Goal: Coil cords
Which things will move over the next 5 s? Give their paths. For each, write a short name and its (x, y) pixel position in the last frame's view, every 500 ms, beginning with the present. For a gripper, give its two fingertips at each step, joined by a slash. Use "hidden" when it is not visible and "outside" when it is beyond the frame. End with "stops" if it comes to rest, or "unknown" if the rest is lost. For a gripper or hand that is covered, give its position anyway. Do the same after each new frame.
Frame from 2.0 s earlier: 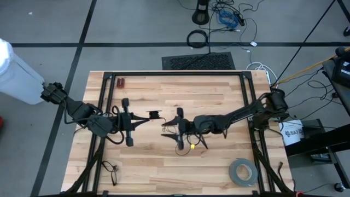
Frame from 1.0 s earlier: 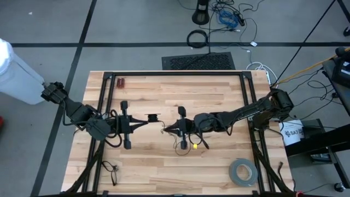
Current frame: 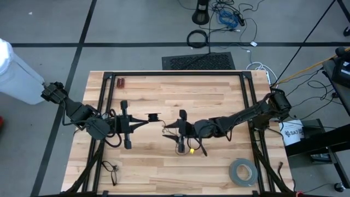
small black wire spool: (153, 118) (153, 119) (153, 119) (153, 120) (153, 120) (153, 120) (153, 121) (153, 125) (159, 136) (165, 138) (161, 134)
robot's left gripper: (148, 121)/(148, 121) (148, 123)/(148, 123) (148, 123)/(148, 123) (148, 124)/(148, 124) (148, 124)/(148, 124) (148, 124)/(148, 124) (148, 124)/(148, 124) (148, 128)/(148, 128) (153, 138)/(153, 138) (158, 140)/(158, 140) (159, 143)/(159, 143)
robot's right gripper: (163, 134)/(164, 127) (162, 129)/(162, 129) (165, 132)/(165, 131) (161, 139)/(162, 134) (162, 140)/(162, 134) (161, 136)/(162, 130) (160, 133)/(160, 132) (169, 128)/(169, 128) (165, 116)/(165, 116) (163, 113)/(163, 113) (165, 116)/(165, 116)

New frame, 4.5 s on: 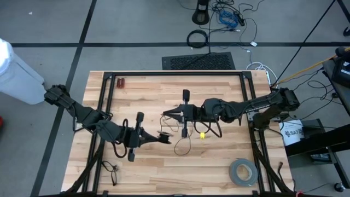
small black wire spool: (165, 138) (161, 134) (155, 130) (153, 129) (153, 130) (153, 133) (152, 134) (152, 134) (152, 134) (153, 135) (153, 147)
thin dark wire: (176, 131) (176, 133) (176, 134) (175, 136) (175, 139) (175, 139) (175, 139) (176, 138) (177, 137) (177, 134) (172, 134)
robot's left gripper: (158, 140)/(158, 140) (159, 143)/(159, 143) (149, 132)/(149, 132) (148, 132)/(148, 132) (148, 134)/(148, 134) (147, 137)/(147, 137) (147, 137)/(147, 137) (147, 137)/(147, 137) (147, 137)/(147, 137) (147, 138)/(147, 138) (147, 151)/(147, 151)
robot's right gripper: (163, 113)/(163, 113) (165, 116)/(165, 116) (178, 133)/(178, 133) (183, 147)/(182, 146) (166, 142)/(165, 136) (161, 137)/(160, 129) (159, 138)/(158, 132) (164, 137)/(164, 137) (171, 133)/(171, 133) (167, 123)/(167, 123) (158, 114)/(158, 114)

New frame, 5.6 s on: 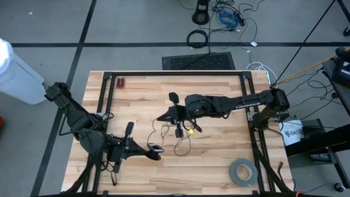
small black wire spool: (154, 152) (156, 143) (154, 139) (153, 134) (152, 131) (152, 131) (152, 131) (151, 132) (151, 133) (151, 134) (151, 137)
thin dark wire: (171, 136) (174, 141) (174, 140) (175, 139) (176, 139) (176, 140) (176, 141) (175, 142) (175, 145) (175, 147) (173, 140)
robot's left gripper: (147, 153)/(147, 153) (149, 145)/(149, 145) (149, 136)/(149, 136) (147, 134)/(147, 134) (146, 134)/(146, 134) (146, 134)/(146, 134) (146, 134)/(146, 134) (146, 134)/(146, 134) (145, 134)/(145, 134) (145, 136)/(145, 136) (145, 139)/(145, 139)
robot's right gripper: (157, 120)/(157, 120) (167, 132)/(167, 132) (180, 140)/(180, 140) (189, 144)/(189, 143) (173, 142)/(174, 137) (166, 131)/(168, 124) (162, 129)/(164, 122) (161, 127)/(161, 126) (166, 136)/(166, 136) (166, 139)/(166, 139) (159, 122)/(159, 122)

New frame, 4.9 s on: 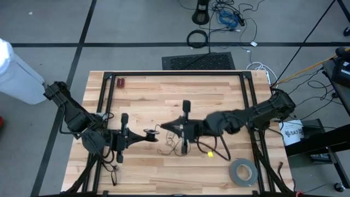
small black wire spool: (151, 136) (153, 143) (153, 148) (153, 140) (153, 131) (152, 135) (152, 138) stops
robot's left gripper: (145, 138)/(145, 138) (146, 146)/(146, 146) (147, 150)/(147, 150) (148, 142)/(148, 142) (148, 135)/(148, 135) (146, 140)/(146, 140) stops
robot's right gripper: (160, 125)/(160, 125) (155, 114)/(155, 114) (150, 118)/(150, 118) (165, 128)/(165, 128) (179, 143)/(179, 143) (175, 141)/(176, 137) (165, 139)/(167, 133) (159, 138)/(160, 132) (161, 139)/(162, 133) (160, 133)/(160, 128) (163, 139)/(163, 139)

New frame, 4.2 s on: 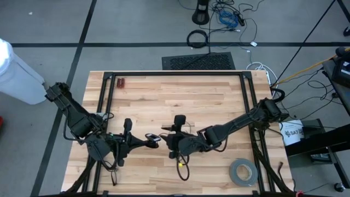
small black wire spool: (152, 141) (152, 140) (152, 140) (152, 141) (152, 146) (153, 150) (153, 150) (151, 144) (151, 141) stops
robot's left gripper: (146, 143)/(146, 143) (146, 143)/(146, 143) (146, 142)/(146, 142) (146, 143)/(146, 143) (146, 146)/(146, 146) (147, 151)/(147, 151) (146, 154)/(146, 154) (145, 146)/(145, 146) (145, 143)/(145, 143) stops
robot's right gripper: (161, 135)/(162, 128) (160, 132)/(160, 132) (167, 143)/(167, 143) (165, 142)/(165, 142) (155, 123)/(155, 123) (151, 118)/(151, 118) (161, 124)/(161, 124) (172, 133)/(172, 133) (181, 141)/(181, 141) (188, 143)/(188, 143) (189, 146)/(189, 145)

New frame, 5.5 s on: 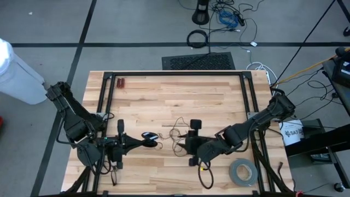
small black wire spool: (150, 140) (150, 140) (150, 141) (150, 142) (152, 142) (155, 144) stops
robot's left gripper: (144, 143)/(144, 143) (144, 143)/(144, 143) (144, 143)/(144, 143) (144, 145)/(144, 145) (145, 146)/(145, 146) (150, 147)/(150, 147) (149, 145)/(149, 145) (149, 142)/(149, 142) (149, 141)/(149, 141) (149, 141)/(149, 141) (149, 144)/(149, 144)
robot's right gripper: (177, 142)/(178, 137) (164, 147)/(165, 141) (160, 146)/(161, 140) (163, 144)/(163, 144) (165, 135)/(165, 135) (153, 125)/(153, 125) (164, 130)/(164, 130) (164, 153)/(164, 151) (157, 151)/(159, 143) (160, 149)/(160, 149) (171, 133)/(171, 133)

